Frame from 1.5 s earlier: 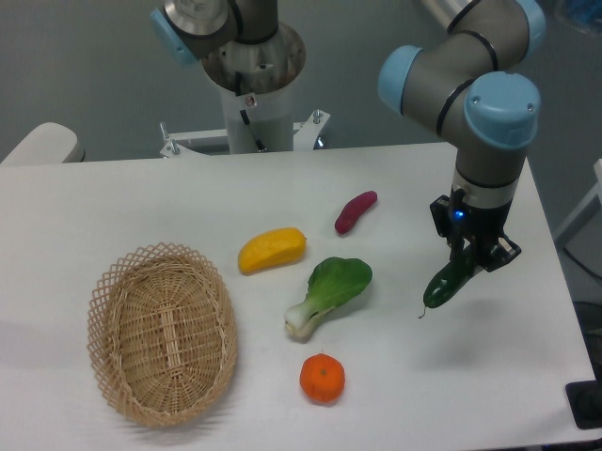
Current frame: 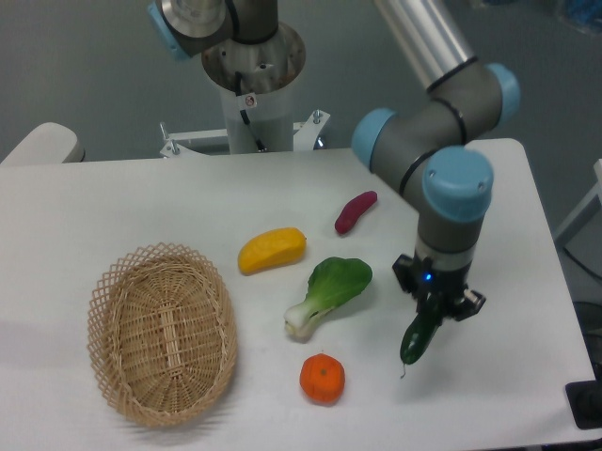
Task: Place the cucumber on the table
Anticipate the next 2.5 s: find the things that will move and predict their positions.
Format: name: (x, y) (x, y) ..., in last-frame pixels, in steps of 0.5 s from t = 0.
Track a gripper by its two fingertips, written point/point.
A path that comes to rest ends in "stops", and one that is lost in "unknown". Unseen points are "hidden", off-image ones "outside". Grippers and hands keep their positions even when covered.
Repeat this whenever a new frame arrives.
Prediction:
green cucumber: (423, 325) (408, 338) (401, 346) stops
gripper: (439, 316)/(428, 310) (416, 340)/(405, 334) (408, 342)/(398, 335) (445, 347)/(399, 319) (462, 321)/(412, 292) (499, 265)/(451, 232)

